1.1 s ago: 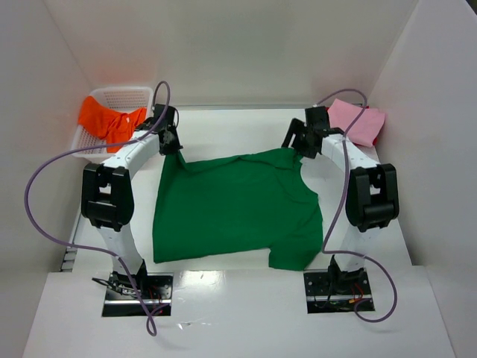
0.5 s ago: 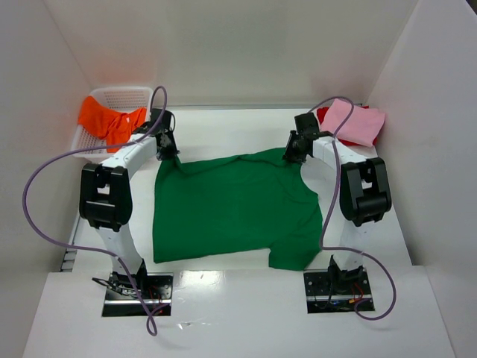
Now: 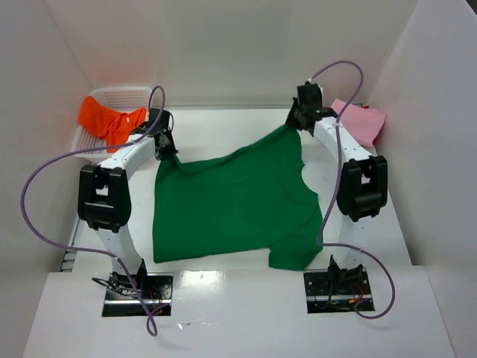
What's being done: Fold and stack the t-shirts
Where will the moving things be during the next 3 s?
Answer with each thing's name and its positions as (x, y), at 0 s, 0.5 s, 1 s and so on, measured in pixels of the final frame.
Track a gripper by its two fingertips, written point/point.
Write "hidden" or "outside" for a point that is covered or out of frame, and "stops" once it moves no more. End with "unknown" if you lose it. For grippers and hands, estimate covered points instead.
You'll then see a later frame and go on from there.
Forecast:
green t-shirt: (240, 204) (245, 188) (242, 195) stops
left gripper: (169, 158)/(172, 157) (165, 149)/(168, 147) stops
right gripper: (286, 124)/(289, 126) (288, 111)/(291, 114) (283, 169)/(297, 176) (292, 144)/(312, 155) (295, 146)/(304, 152) (296, 148)/(299, 151) (298, 139)/(300, 141)

